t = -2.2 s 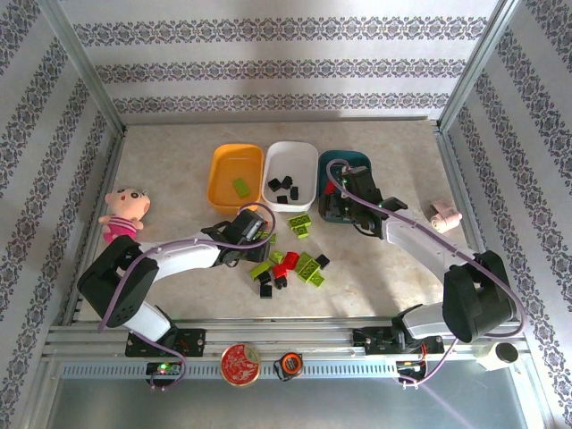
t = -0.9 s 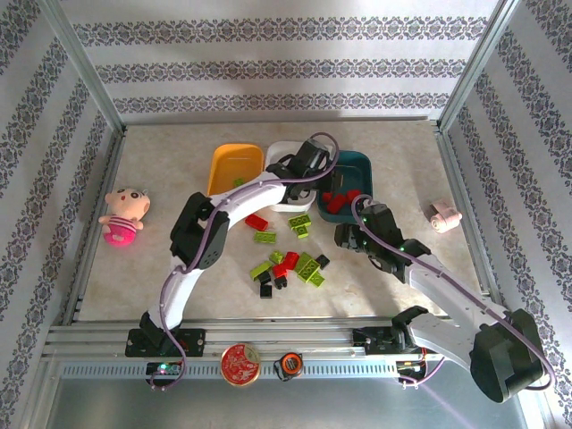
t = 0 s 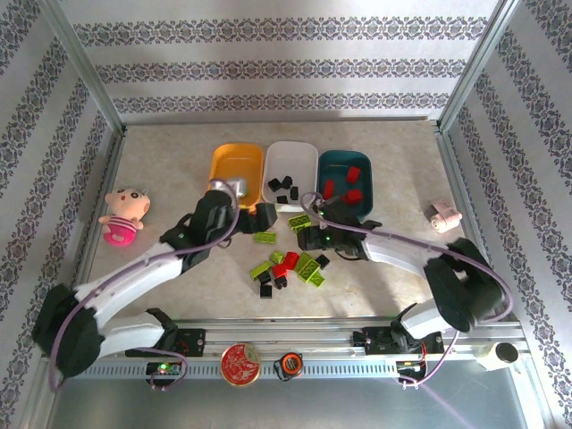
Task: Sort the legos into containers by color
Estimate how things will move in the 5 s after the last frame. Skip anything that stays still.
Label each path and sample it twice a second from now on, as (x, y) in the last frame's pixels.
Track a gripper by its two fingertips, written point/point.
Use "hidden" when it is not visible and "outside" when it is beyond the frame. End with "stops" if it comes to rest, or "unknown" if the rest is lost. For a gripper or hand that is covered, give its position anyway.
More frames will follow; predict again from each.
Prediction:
long green brick: (260, 270) (260, 270) (260, 270) (260, 270) (260, 270) (260, 270) hidden (256, 271) hidden hidden (229, 194)
robot's left gripper: (247, 207)/(274, 208) (220, 235)/(247, 233) (211, 242)/(238, 240) (209, 248)/(237, 246) (220, 257)/(246, 257) (247, 266)/(268, 274) (254, 262)/(271, 268) (246, 259)/(261, 264) (251, 261)/(257, 263) (243, 175)/(250, 175) (232, 175)/(248, 173)
robot's right gripper: (302, 239)/(322, 237) (295, 234)/(309, 230) (289, 225)/(297, 223) (245, 189)/(253, 186) (237, 181)/(255, 178) (273, 207)/(291, 204) (286, 211)/(304, 207) (288, 212)/(306, 208) (294, 209)/(312, 206) (304, 217)/(323, 215) (305, 241)/(325, 237)

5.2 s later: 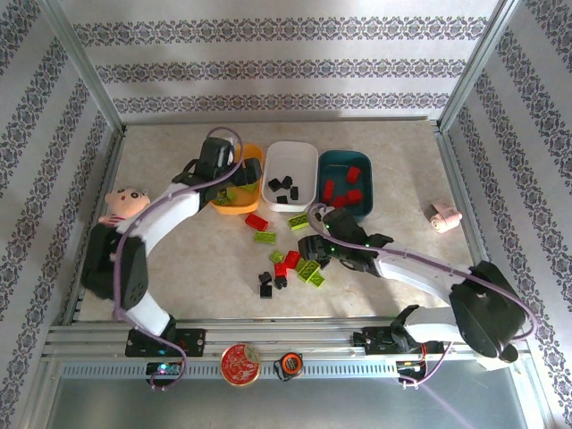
long green brick: (299, 222) hidden hidden hidden hidden hidden (249, 198) (249, 198) (249, 198) hidden (249, 198)
robot's left gripper: (231, 172)/(256, 168) (224, 218)/(250, 215) (217, 228)/(243, 224) (213, 236)/(238, 231) (206, 246)/(231, 241) (213, 255)/(237, 251) (248, 282)/(271, 293) (255, 286)/(270, 294) (252, 284)/(260, 288) (265, 214)/(273, 216) (286, 181)/(296, 182)
robot's right gripper: (303, 245)/(325, 241) (287, 230)/(315, 224) (287, 226)/(308, 220) (281, 229)/(298, 223) (235, 189)/(251, 183) (239, 179)/(264, 174) (283, 215)/(308, 209) (290, 210)/(315, 205) (293, 209)/(319, 204) (307, 216)/(333, 213) (315, 236)/(340, 233)

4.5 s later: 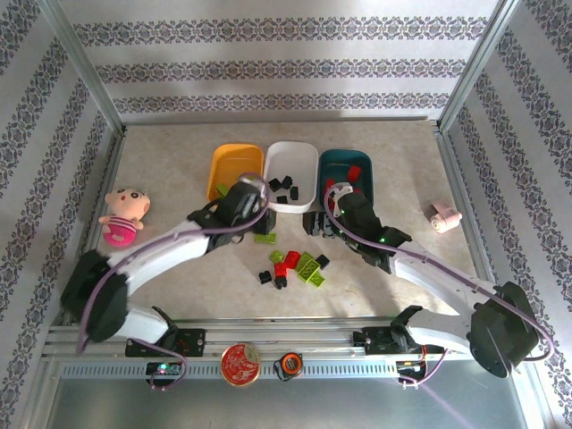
small black brick: (265, 277) (265, 277) (265, 277) (265, 277) hidden hidden hidden hidden hidden (302, 180) (302, 180)
robot's left gripper: (264, 216)/(272, 217) (286, 182)/(296, 182) (272, 193)/(292, 195) (249, 268)/(267, 276) (252, 280)/(267, 288) (264, 276)/(271, 280) (269, 234)/(275, 236) (295, 182)/(301, 183) (293, 180)/(311, 181) (252, 202)/(275, 204) (221, 225)/(246, 227)
robot's right gripper: (307, 216)/(333, 213) (315, 236)/(340, 233) (316, 238)/(341, 236) (315, 239)/(340, 237) (315, 238)/(339, 236) (315, 238)/(339, 235) (315, 238)/(339, 235) (315, 239)/(340, 236) (315, 242)/(340, 240) (294, 266)/(316, 257) (274, 291)/(292, 279)

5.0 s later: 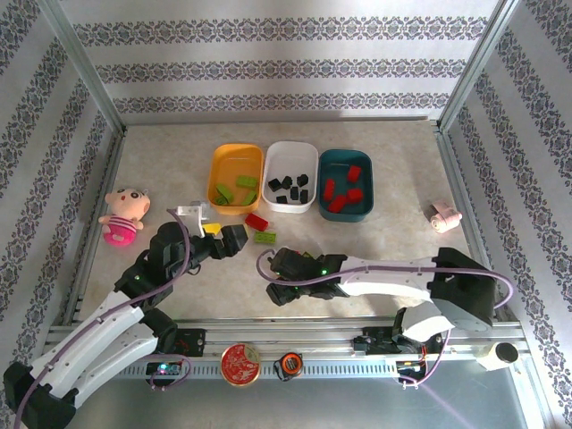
red brick: hidden hidden hidden (282, 271) (282, 271) (282, 271) hidden hidden (307, 233) (323, 218) (339, 203)
robot's left gripper: (221, 225)/(246, 227) (219, 230)/(244, 231) (219, 236)/(244, 236) (222, 239)/(247, 239) (231, 245)/(255, 245) (264, 261)/(285, 273) (277, 262)/(293, 275) (279, 267)/(287, 273) (302, 225)/(309, 230) (343, 187)/(353, 190) (330, 188)/(348, 193)
robot's right gripper: (274, 291)/(292, 279) (276, 287)/(289, 278) (278, 287)/(286, 282) (282, 209)/(290, 207) (278, 186)/(295, 185) (290, 191)/(311, 190) (307, 212)/(329, 211) (314, 215)/(336, 215) (338, 217)/(361, 221) (344, 223)/(368, 227) (343, 226)/(366, 230)

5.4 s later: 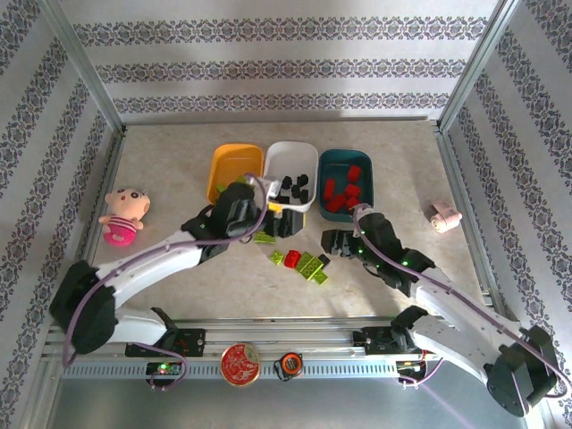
long green brick: (312, 268) (312, 268) (312, 269) (311, 271) (310, 273) hidden hidden hidden hidden (230, 184) (230, 184)
robot's left gripper: (282, 208)/(304, 216) (242, 247)/(266, 253) (240, 248)/(264, 253) (240, 248)/(264, 253) (239, 250)/(263, 255) (238, 249)/(261, 254) (237, 249)/(261, 254) (225, 244)/(251, 248) (216, 247)/(242, 250) stops
robot's right gripper: (325, 235)/(348, 236) (308, 251)/(331, 248) (306, 263)/(325, 259) (301, 263)/(318, 258) (309, 270)/(328, 267) (304, 275)/(319, 272) (303, 270)/(311, 268) (297, 255)/(303, 253) (252, 196)/(257, 195) (246, 179)/(261, 179) (287, 240)/(306, 234)

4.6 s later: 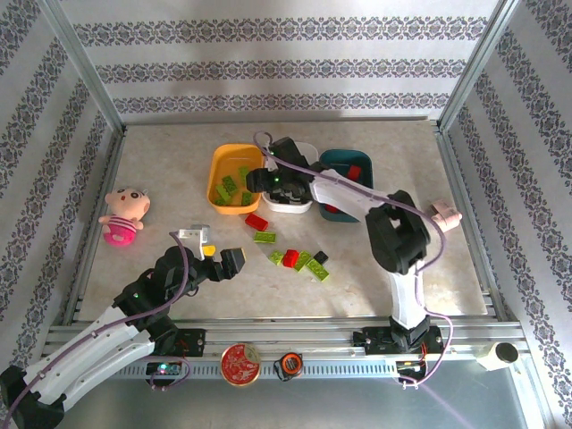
long green brick: (318, 270) (318, 270) hidden hidden hidden (290, 254) (251, 211) (237, 200) stops
robot's right gripper: (250, 183)/(265, 182) (295, 253)/(315, 246) (310, 274)/(330, 266) (310, 275)/(328, 268) (310, 276)/(320, 272) (285, 263)/(293, 259) (245, 211)/(253, 208) (235, 178)/(255, 175) (297, 232)/(320, 228) (311, 257)/(332, 253) (318, 259)/(330, 257)

